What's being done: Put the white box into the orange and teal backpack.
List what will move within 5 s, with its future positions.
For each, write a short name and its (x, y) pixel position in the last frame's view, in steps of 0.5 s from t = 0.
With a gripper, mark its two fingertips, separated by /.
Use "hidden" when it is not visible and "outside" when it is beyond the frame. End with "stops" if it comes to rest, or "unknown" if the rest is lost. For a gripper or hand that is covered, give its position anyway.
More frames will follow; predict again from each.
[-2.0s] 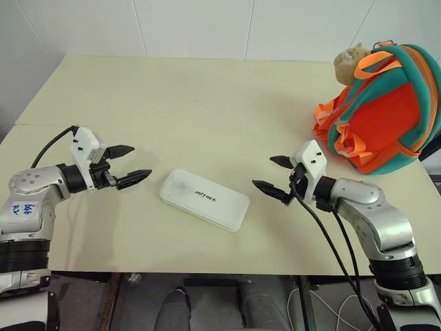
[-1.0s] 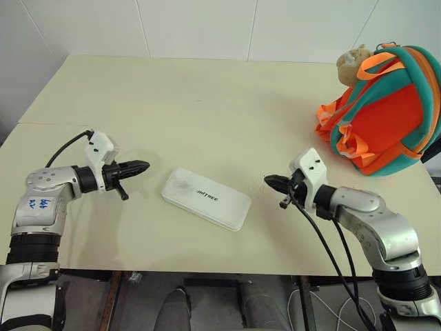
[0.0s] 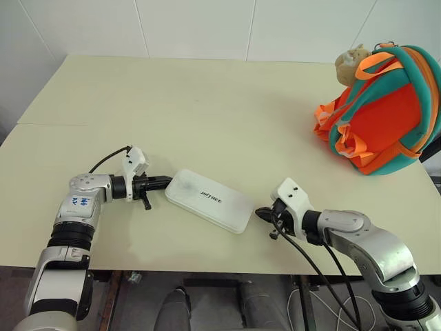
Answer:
white box: (209, 201) (214, 202) (223, 205) (228, 208) (228, 208) (228, 208) (228, 208) (227, 207) (224, 207) (223, 203) (219, 201)
left gripper: (173, 180)/(172, 179) (175, 182)/(174, 181) (180, 196)/(179, 195) (183, 203)/(182, 201) (181, 199)/(178, 197) (174, 191)/(165, 183) (177, 190)/(168, 192) (184, 194)/(174, 203) (197, 196)/(185, 204) (203, 194)/(192, 200) (198, 195)/(191, 199)
right gripper: (254, 212)/(256, 210) (258, 207)/(260, 205) (267, 200)/(268, 198) (271, 200)/(272, 198) (271, 200)/(274, 197) (274, 201)/(287, 181) (272, 202)/(288, 179) (271, 204)/(286, 181) (268, 206)/(283, 183) (273, 199)/(289, 177) (300, 156)/(321, 141)

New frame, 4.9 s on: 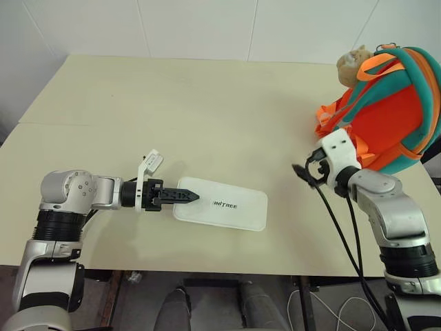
white box: (220, 203) (212, 190) (209, 155) (176, 128) (147, 103) (150, 86) (151, 77) (175, 97) (200, 116) (224, 123) hidden
orange and teal backpack: (382, 110) (382, 110) (379, 105) (336, 106) (289, 110) (279, 131) (280, 139) (281, 140) (283, 140) stops
beige plush keychain: (352, 66) (352, 66) (347, 61) (293, 74) (237, 93) (232, 128) (235, 139) (236, 145) (235, 143) (234, 140) (234, 136)
left gripper: (200, 197)/(193, 202) (191, 185)/(185, 189) (187, 152)/(182, 157) (158, 126)/(154, 132) (133, 103)/(130, 110) (132, 93)/(129, 99) (121, 89)/(117, 97) (141, 105)/(135, 105) (171, 121)/(165, 108) (206, 126)/(204, 111) (252, 134)/(250, 120)
right gripper: (292, 165)/(311, 148) (333, 120)/(359, 114) (325, 93)/(352, 91) (285, 92)/(300, 90) (245, 99)/(252, 97) (249, 150)/(254, 148) (257, 167)/(261, 165) (260, 168)/(264, 166) (260, 169)/(264, 167) (258, 169)/(262, 167) (255, 167)/(259, 165)

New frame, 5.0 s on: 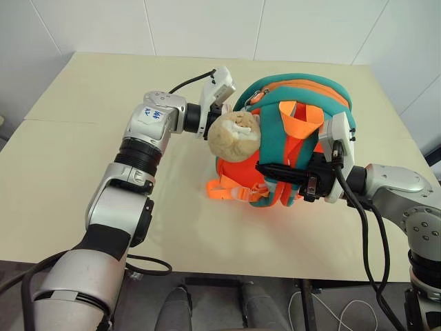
orange and teal backpack: (284, 138) (282, 139) (284, 139) (282, 140) (275, 143) (274, 143) stops
beige plush keychain: (234, 136) (230, 140) (231, 139) (231, 140) (228, 148) (227, 148) (227, 150) (213, 157) (198, 164) (187, 170) (188, 166)
left gripper: (252, 134)/(250, 120) (237, 139)/(238, 116) (227, 137)/(219, 113) (218, 135)/(214, 126) (198, 150)/(195, 131) (214, 165)/(207, 132) (236, 165)/(226, 140) (220, 169)/(213, 149) (204, 172)/(200, 158) (192, 174)/(189, 164) (166, 150)/(153, 131)
right gripper: (255, 167)/(259, 165) (253, 168)/(257, 165) (251, 169)/(255, 167) (251, 169)/(255, 167) (252, 171)/(256, 169) (252, 171)/(256, 169) (249, 170)/(254, 168) (250, 170)/(254, 168) (250, 171)/(255, 169) (251, 172)/(256, 170) (304, 192)/(322, 169)

